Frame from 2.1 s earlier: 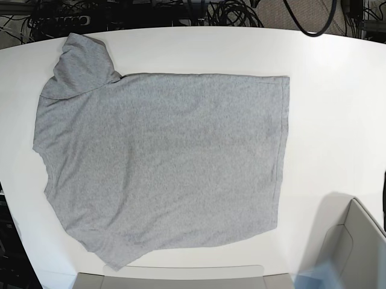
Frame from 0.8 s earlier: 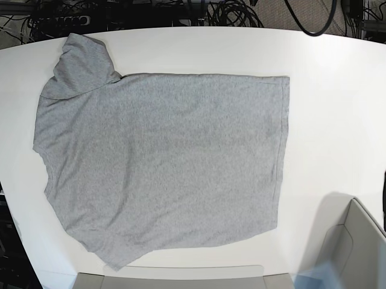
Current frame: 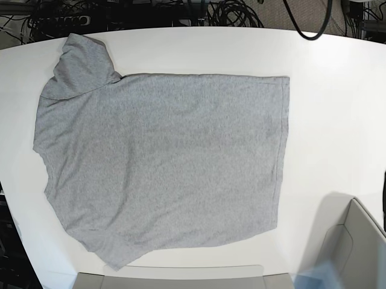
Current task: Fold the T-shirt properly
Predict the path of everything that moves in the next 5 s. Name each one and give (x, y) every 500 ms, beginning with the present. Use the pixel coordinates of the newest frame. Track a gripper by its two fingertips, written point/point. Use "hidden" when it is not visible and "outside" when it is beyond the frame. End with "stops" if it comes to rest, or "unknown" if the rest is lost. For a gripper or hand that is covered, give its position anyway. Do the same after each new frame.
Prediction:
grey T-shirt: (156, 157) (156, 157) (156, 157) (156, 157) (156, 157) (156, 157) (156, 157) (156, 157) (156, 157) (156, 157) (164, 151)
robot's left gripper: outside (270, 7)/(269, 7) (273, 47)/(273, 47) (256, 57)/(256, 57) (254, 60)/(254, 60) (254, 63)/(253, 63) (254, 63)/(253, 63) (267, 61)/(255, 63) (280, 77)/(273, 83) (269, 82)/(266, 85) (277, 68)/(276, 69)
robot's right gripper: (117, 0)/(117, 0) (114, 10)/(114, 10) (90, 36)/(85, 36) (64, 63)/(52, 59) (55, 71)/(47, 66) (80, 73)/(70, 69) (61, 65)/(52, 59) (65, 62)/(56, 57) (66, 57)/(56, 53) (71, 52)/(68, 51) (59, 59)/(58, 59)

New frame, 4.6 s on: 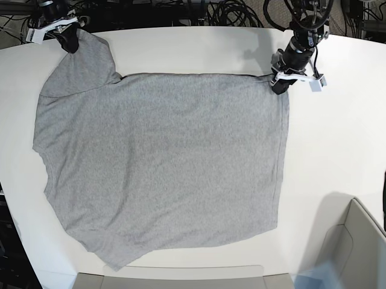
grey T-shirt: (156, 157) (166, 150) (167, 155) (168, 169) (169, 175) (171, 177) (171, 179) (171, 179) (171, 179) (171, 179) (170, 175)
robot's left gripper: (268, 79)/(268, 80) (284, 71)/(284, 72) (290, 82)/(289, 83) (292, 119)/(291, 119) (293, 141)/(293, 142) (291, 152)/(291, 153) (295, 156)/(292, 159) (295, 150)/(287, 156) (297, 132)/(288, 138) (287, 123)/(278, 128) (287, 121)/(286, 121)
robot's right gripper: (72, 50)/(71, 50) (54, 62)/(53, 62) (33, 89)/(32, 89) (39, 118)/(37, 118) (54, 147)/(53, 147) (68, 164)/(67, 164) (80, 173)/(73, 174) (73, 164)/(57, 166) (70, 131)/(54, 131) (71, 129)/(56, 129) (56, 130)/(54, 130)

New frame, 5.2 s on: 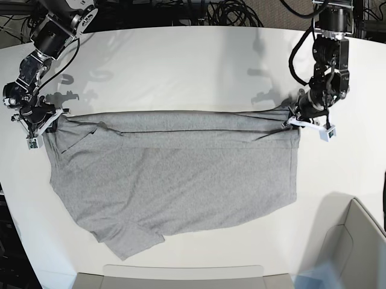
grey T-shirt: (169, 172) (176, 153) (178, 134) (181, 122) (181, 118) (181, 118) (181, 118) (181, 116) (179, 110) stops
robot's left gripper: (289, 112)/(288, 113) (296, 81)/(295, 81) (308, 57)/(307, 57) (311, 44)/(309, 44) (301, 39)/(292, 38) (319, 54)/(310, 53) (305, 104)/(297, 103) (285, 113)/(278, 114) (285, 123)/(279, 123) stops
robot's right gripper: (52, 126)/(50, 126) (62, 101)/(60, 101) (50, 77)/(48, 77) (58, 67)/(56, 67) (56, 70)/(44, 69) (40, 100)/(27, 98) (81, 165)/(67, 167) (108, 157)/(96, 161) (94, 136)/(82, 140) (92, 188)/(77, 193) (100, 182)/(86, 182)

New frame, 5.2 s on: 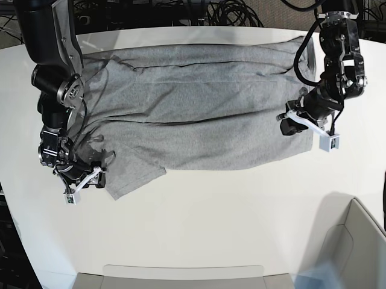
grey T-shirt: (179, 109) (179, 109) (179, 109) (179, 109) (179, 109) (180, 110) (181, 112) (177, 106) (173, 100) (173, 95) (172, 90)
robot's left gripper: (285, 121)/(279, 122) (288, 127)/(280, 128) (317, 161)/(305, 161) (311, 143)/(301, 139) (291, 142)/(283, 139) (300, 147)/(299, 146) (307, 149)/(307, 149) (304, 140)/(304, 139) (307, 125)/(306, 124) (307, 109)/(306, 109) (304, 99)/(303, 99)
robot's right gripper: (102, 180)/(89, 180) (140, 177)/(126, 180) (137, 176)/(124, 179) (131, 175)/(119, 178) (126, 175)/(120, 177) (123, 184)/(122, 184) (123, 188)/(122, 189) (110, 201)/(109, 201) (93, 183)/(92, 183) (87, 161)/(85, 161) (80, 141)/(79, 142)

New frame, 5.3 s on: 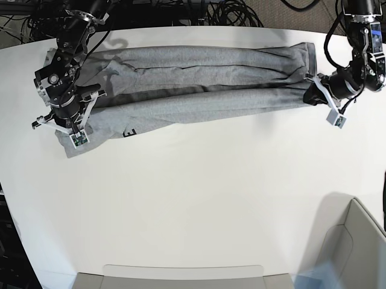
grey T-shirt: (171, 87) (170, 84) (171, 84) (171, 83) (170, 83) (169, 83) (164, 84) (176, 95) (189, 95) (184, 94) (175, 94)
robot's left gripper: (303, 94)/(302, 93) (300, 91)/(299, 90) (309, 90)/(308, 90) (302, 71)/(300, 70) (303, 74)/(291, 67) (304, 69)/(290, 62) (275, 66)/(267, 60) (297, 87)/(295, 86) (329, 98)/(326, 98) (295, 107)/(293, 107) (243, 94)/(240, 95)
robot's right gripper: (74, 128)/(73, 128) (57, 119)/(55, 119) (57, 118)/(56, 119) (59, 108)/(58, 108) (61, 104)/(59, 104) (59, 103)/(58, 103) (59, 103)/(58, 103) (61, 109)/(60, 110) (65, 110)/(56, 112) (71, 113)/(62, 116) (71, 113)/(61, 115)

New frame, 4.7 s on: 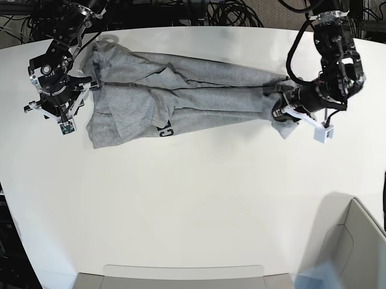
grey T-shirt: (178, 94) (174, 94) (173, 94) (173, 94) (173, 94) (173, 94) (173, 94) (173, 94) (175, 94) (180, 97) (157, 105)
robot's left gripper: (277, 109)/(274, 109) (234, 93)/(231, 94) (236, 100)/(233, 102) (212, 99)/(202, 101) (212, 98)/(211, 98) (216, 93)/(216, 93) (216, 89)/(216, 89) stops
robot's right gripper: (71, 113)/(61, 115) (71, 113)/(61, 115) (70, 111)/(60, 114) (70, 111)/(60, 114) (73, 126)/(62, 128) (65, 111)/(54, 112) (88, 100)/(79, 100) (103, 103)/(96, 103) (110, 96)/(103, 96) (129, 101)/(127, 102) (78, 116)/(77, 116)

